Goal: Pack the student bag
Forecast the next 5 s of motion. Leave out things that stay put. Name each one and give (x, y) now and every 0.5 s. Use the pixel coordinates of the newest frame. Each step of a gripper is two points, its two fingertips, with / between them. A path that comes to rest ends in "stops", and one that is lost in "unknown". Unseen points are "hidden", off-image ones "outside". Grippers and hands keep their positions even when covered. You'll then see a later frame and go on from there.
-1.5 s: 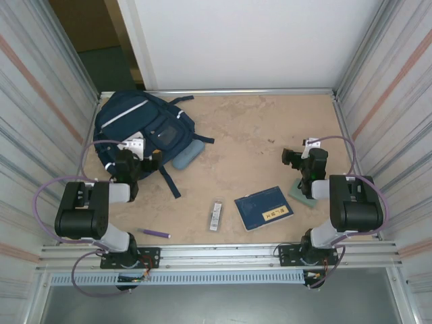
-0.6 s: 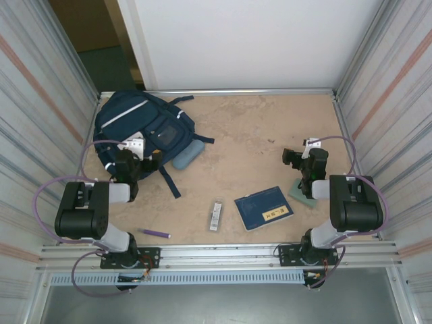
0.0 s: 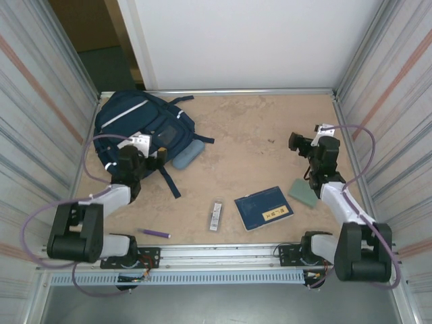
gray-blue glasses case: (188, 154) (188, 154) (188, 154) (190, 152) (195, 148) (199, 148) (200, 149) (204, 151) (206, 163) (193, 201) (190, 223)
robot's left gripper: (130, 145)/(154, 150) (117, 146)/(143, 142) (156, 171)/(177, 168) (168, 164)/(188, 162) (188, 161)/(208, 163) (185, 150)/(208, 154) (185, 146)/(206, 151) (191, 148)/(204, 152) (204, 157)/(216, 163) (186, 199)/(198, 206) (178, 219)/(197, 225)
robot's right gripper: (299, 131)/(322, 136) (237, 152)/(259, 146) (209, 154)/(225, 149) (210, 156)/(225, 153) (219, 160)/(235, 156) (229, 153)/(246, 153) (239, 156)/(258, 155) (243, 155)/(263, 155) (253, 148)/(272, 149) (257, 152)/(278, 153) (256, 154)/(276, 153)

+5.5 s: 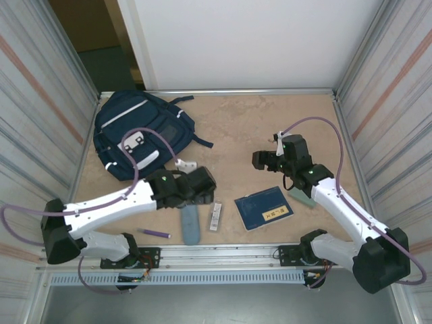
navy blue backpack: (142, 134) (142, 134) (144, 132) (178, 138) (206, 144) (206, 145) (206, 146) (212, 151) (214, 150) (213, 146) (212, 139)
robot's left gripper: (174, 184)/(201, 187) (147, 157)/(171, 155) (164, 146)/(176, 148) (210, 139)/(220, 141) (205, 119)/(223, 121) (163, 143)/(180, 142) (187, 168)/(204, 167) (178, 152)/(197, 152) (159, 180)/(172, 177) (168, 176)/(168, 176) (175, 148)/(175, 148)
robot's right gripper: (257, 152)/(279, 152) (259, 152)/(277, 155) (259, 154)/(277, 158) (259, 153)/(277, 159) (252, 157)/(269, 166) (236, 169)/(243, 172) (257, 137)/(264, 142) (251, 140)/(265, 146) (227, 177)/(240, 177) (226, 160)/(237, 159) (235, 174)/(247, 172)

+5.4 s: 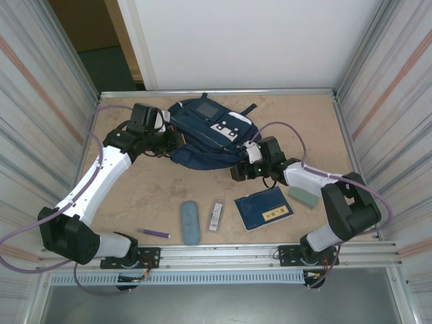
navy blue backpack: (211, 134) (211, 135) (211, 136) (217, 137) (223, 138) (226, 138) (226, 137) stops
robot's left gripper: (177, 141)/(177, 141) (181, 137)/(181, 137) (178, 143)/(178, 143) (183, 154)/(183, 154) (183, 157)/(191, 153) (195, 169)/(207, 169) (213, 183)/(222, 185) (218, 179)/(223, 181) (225, 176)/(226, 176) (227, 174)/(227, 175) (194, 163)/(195, 163)
robot's right gripper: (231, 169)/(243, 165) (232, 165)/(241, 160) (234, 168)/(234, 168) (220, 174)/(220, 174) (214, 185)/(220, 184) (228, 174)/(239, 175) (245, 164)/(256, 167) (246, 162)/(257, 165) (247, 170)/(258, 179) (241, 164)/(245, 170) (247, 152)/(248, 154)

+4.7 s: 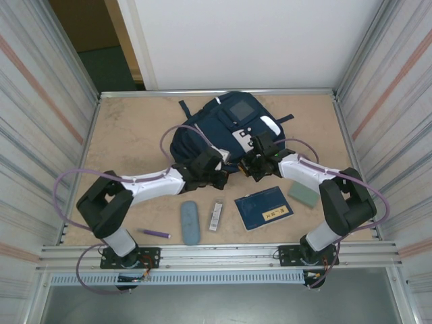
navy blue backpack: (226, 134) (227, 133) (232, 133) (239, 132) (244, 133) (249, 133) (244, 132) (232, 131) (221, 129) (217, 131) (218, 132)
robot's left gripper: (220, 172)/(220, 172) (197, 167)/(198, 167) (232, 162)/(232, 163) (234, 166)/(234, 166) (202, 160)/(202, 160) (240, 161)/(241, 161) (252, 163)/(252, 163) (223, 159)/(223, 159) (177, 153)/(177, 153) (161, 152)/(171, 151) (234, 149)/(240, 162)
robot's right gripper: (242, 165)/(242, 165) (246, 149)/(251, 154) (255, 151)/(264, 161) (245, 162)/(248, 165) (260, 150)/(264, 154) (271, 139)/(286, 157) (264, 151)/(274, 168) (260, 159)/(261, 159) (248, 148)/(248, 148) (245, 152)/(250, 155) (272, 137)/(288, 147)

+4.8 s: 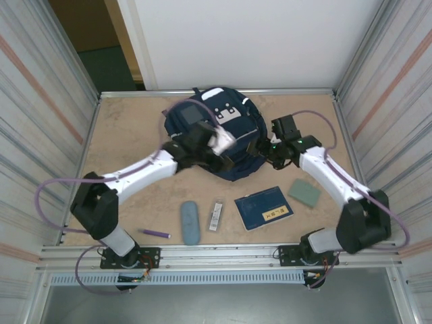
navy blue backpack: (218, 132) (218, 132) (218, 132) (215, 134) (212, 135) (207, 131) (203, 126) stops
blue book with yellow label: (264, 209) (264, 209) (264, 209) (264, 209) (264, 209) (264, 209) (264, 209) (264, 209) (259, 208) (252, 206) (246, 186)
robot's left gripper: (214, 147)/(223, 158) (233, 136)/(240, 148) (227, 142)/(233, 150) (219, 119)/(220, 119) (210, 104)/(210, 105) (206, 119)/(206, 120) (207, 125)/(213, 134) (241, 177)/(248, 185) (239, 191)/(249, 199) (238, 192)/(247, 197) (241, 179)/(242, 179)
robot's right gripper: (252, 147)/(267, 155) (289, 145)/(307, 155) (281, 146)/(299, 155) (259, 156)/(275, 160) (243, 169)/(259, 172) (250, 170)/(269, 174) (271, 199)/(286, 207) (276, 207)/(287, 214) (277, 208)/(285, 218) (271, 199)/(275, 202) (265, 182)/(278, 194)

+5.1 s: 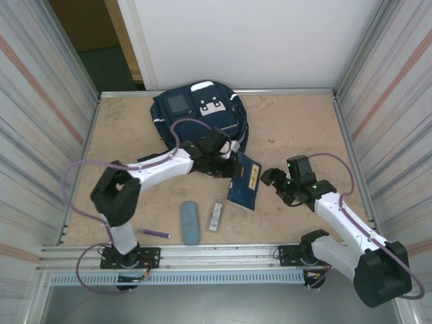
navy blue backpack: (201, 125) (201, 125) (201, 125) (201, 125) (201, 125) (201, 125) (200, 126) (205, 132) (210, 137) (213, 139) (215, 140)
blue book with yellow label: (244, 181) (233, 148) (236, 152) (246, 144) (267, 140) (269, 151) (263, 159) (239, 152) (224, 141) (221, 133) hidden
robot's left gripper: (235, 171)/(237, 171) (219, 143)/(221, 142) (222, 147)/(223, 146) (197, 144)/(206, 140) (203, 129)/(214, 138) (202, 134)/(212, 146) (203, 122)/(203, 122) (200, 106)/(201, 106) (206, 108)/(206, 109) (210, 109)/(210, 109) (211, 111)/(212, 111)
robot's right gripper: (264, 176)/(277, 188) (243, 162)/(250, 184) (250, 155)/(250, 156) (259, 146)/(260, 147) (278, 143)/(279, 144) (281, 152)/(281, 154) (275, 159)/(276, 161) (249, 159)/(250, 160) (234, 137)/(235, 138) (221, 121)/(222, 123) (219, 127)/(220, 129)

